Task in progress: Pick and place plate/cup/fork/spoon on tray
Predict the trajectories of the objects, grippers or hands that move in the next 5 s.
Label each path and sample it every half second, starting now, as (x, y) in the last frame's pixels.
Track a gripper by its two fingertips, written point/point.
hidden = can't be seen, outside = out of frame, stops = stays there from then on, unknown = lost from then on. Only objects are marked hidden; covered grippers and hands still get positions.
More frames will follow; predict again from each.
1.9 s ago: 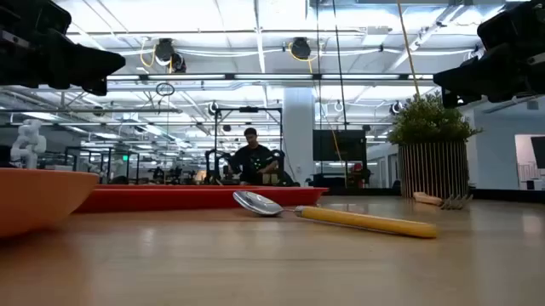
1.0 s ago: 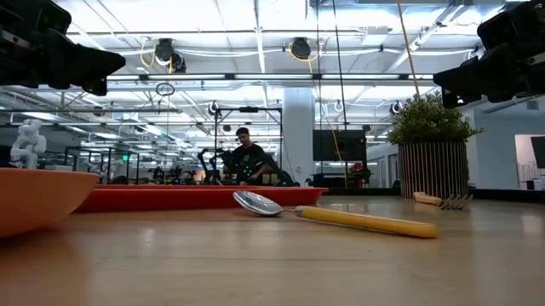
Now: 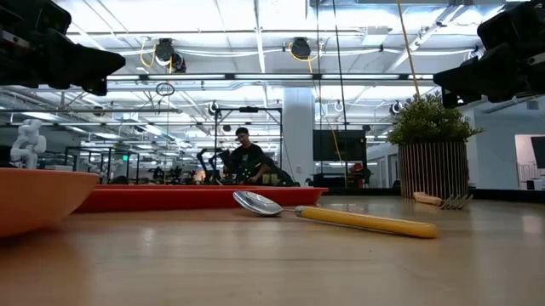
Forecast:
robot's left gripper: (124, 62)/(120, 60) (124, 62)/(120, 60) (124, 62)/(120, 60) (124, 62)/(120, 60) (127, 46)/(124, 43) (127, 40)/(124, 37) (131, 45)/(128, 42) (134, 49)/(132, 45) (161, 17)/(160, 14) (210, 1)/outside (193, 92)/(194, 92)
robot's right gripper: (438, 88)/(438, 88) (438, 88)/(438, 88) (438, 88)/(438, 88) (438, 88)/(438, 88) (438, 88)/(438, 88) (432, 62)/(432, 62) (434, 24)/(434, 24) (438, 7)/(438, 7) (438, 7)/(438, 7) (439, 4)/(439, 4) (440, 9)/(440, 9)

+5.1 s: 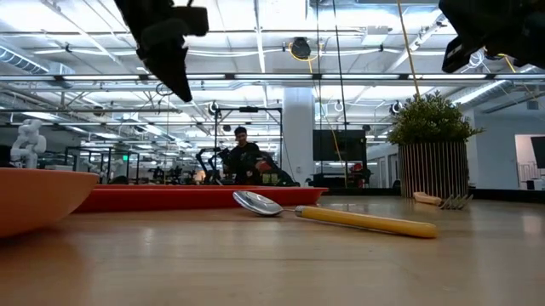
orange plate: (38, 200) (38, 200) (38, 200) (38, 200) (38, 200) (38, 200) (41, 200) (46, 201) (37, 193) (54, 169) (85, 152)
robot's left gripper: (189, 102)/(190, 101) (162, 141)/(161, 141) (109, 136)/(103, 134) (90, 155)/(81, 154) (88, 165)/(79, 164) (92, 165)/(61, 162) (81, 193)/(44, 193) (59, 200)/(56, 200) (26, 195)/(25, 194) (81, 148)/(81, 148) (126, 142)/(125, 142)
robot's right gripper: (439, 11)/(439, 11) (436, 28)/(436, 28) (435, 33)/(435, 33) (434, 38)/(434, 38) (435, 40)/(432, 43) (435, 44)/(432, 47) (435, 48)/(432, 51) stops

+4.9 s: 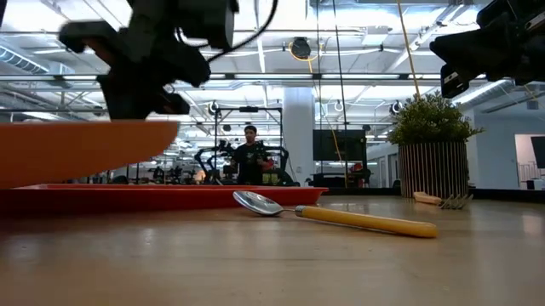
orange plate: (75, 151) (125, 153) (156, 164) (157, 179) (160, 182) (163, 184) stops
robot's left gripper: (120, 142)/(120, 142) (180, 125)/(180, 125) (181, 151)/(180, 151) (178, 178)/(178, 178) (184, 179)/(183, 178) (185, 151)/(183, 151) (175, 97)/(179, 96) (197, 59)/(200, 57) (211, 45)/(214, 41) (182, 64)/(185, 62) (169, 84)/(173, 84)
robot's right gripper: (435, 51)/(432, 54) (435, 50)/(432, 53) (436, 51)/(432, 53) (436, 55)/(432, 57) (436, 60)/(433, 63) (436, 65)/(433, 67) (436, 77)/(433, 80) (413, 68)/(410, 72) (364, 43)/(364, 50) (319, 81)/(321, 85) (313, 153)/(317, 156)

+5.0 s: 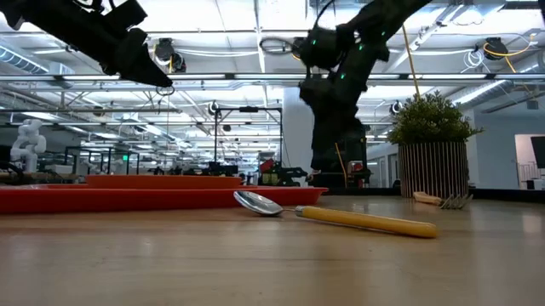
orange plate: (164, 185) (164, 185) (164, 185) (164, 185) (166, 185) (181, 185) (195, 185) (196, 185) (200, 185) (202, 185) (208, 185)
red tray: (158, 198) (158, 198) (158, 198) (158, 198) (161, 199) (174, 199) (185, 200) (186, 200) (189, 200) (191, 200) (197, 200)
spoon with yellow handle: (336, 216) (336, 216) (336, 216) (336, 216) (336, 216) (337, 216) (339, 217) (341, 217) (348, 218) (351, 218) (357, 219)
robot's left gripper: (169, 84)/(173, 84) (169, 83)/(172, 83) (166, 87)/(169, 86) (164, 88)/(167, 87) (163, 90)/(165, 90) (159, 95)/(162, 95) (138, 116)/(140, 114) (82, 156)/(87, 152) (56, 190)/(60, 192) (71, 188)/(74, 193) (90, 182)/(93, 188)
robot's right gripper: (313, 153)/(317, 156) (309, 170)/(314, 173) (298, 165)/(302, 168) (302, 166)/(301, 168) (303, 195)/(302, 194) (346, 206)/(343, 205) (350, 207)/(348, 205) (352, 207)/(350, 206) (361, 207)/(358, 206) (369, 208)/(365, 209) (380, 208)/(376, 209)

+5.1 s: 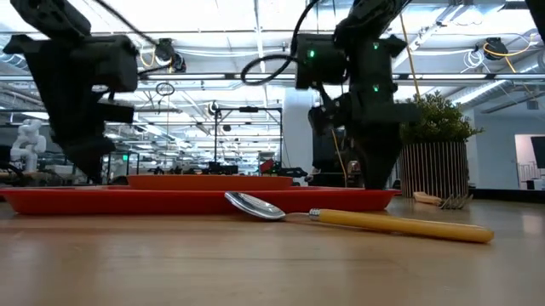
orange plate: (210, 185) (210, 185) (210, 185) (210, 185) (210, 185) (210, 185) (215, 185) (214, 185) (233, 185) (252, 180) (236, 185)
red tray: (199, 201) (199, 201) (199, 201) (199, 201) (199, 201) (199, 201) (205, 201) (206, 201) (228, 201) (250, 194) (215, 202)
robot's left gripper: (97, 176)/(100, 181) (65, 146)/(70, 148) (46, 154)/(50, 156) (47, 164)/(51, 166) (27, 197)/(28, 200) (49, 195)/(52, 199) (65, 193)/(70, 196) (76, 190)/(82, 192) (94, 189)/(100, 190) (102, 188)/(107, 187) (117, 181)/(123, 179)
robot's right gripper: (376, 198)/(373, 197) (358, 142)/(360, 142) (378, 177)/(381, 178) (350, 168)/(353, 169) (357, 172)/(361, 173) (359, 175)/(362, 176) (369, 197)/(372, 198) (383, 201)/(385, 203) (408, 208)/(409, 209) (417, 192)/(419, 193) (405, 186)/(407, 188)

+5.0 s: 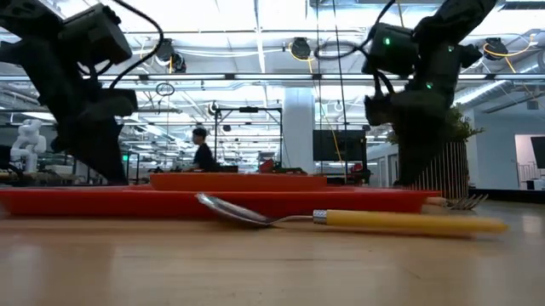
orange plate: (238, 184) (209, 185) (225, 185) (241, 185) (251, 185) (272, 185) stops
red tray: (216, 202) (192, 203) (208, 203) (224, 203) (238, 203) (264, 204) (272, 204) stops
spoon with yellow handle: (352, 217) (338, 218) stops
robot's left gripper: (117, 180)/(123, 179) (118, 179)/(122, 177) (62, 164)/(65, 167) (47, 191)/(52, 195) (74, 194)/(78, 195) (82, 193)/(87, 192) (87, 190)/(91, 187) (129, 144)/(131, 139) (200, 22)/(204, 18) (231, 31)/(233, 26) (230, 43)/(230, 39)
robot's right gripper: (406, 186)/(408, 189) (416, 190)/(417, 192) (422, 171)/(424, 173) (403, 128)/(405, 133) (404, 128)/(405, 132) (406, 129)/(407, 133) (431, 147)/(434, 149) (428, 143)/(432, 147) (362, 87)/(361, 94) (355, 66)/(355, 69) (443, 143)/(446, 142)

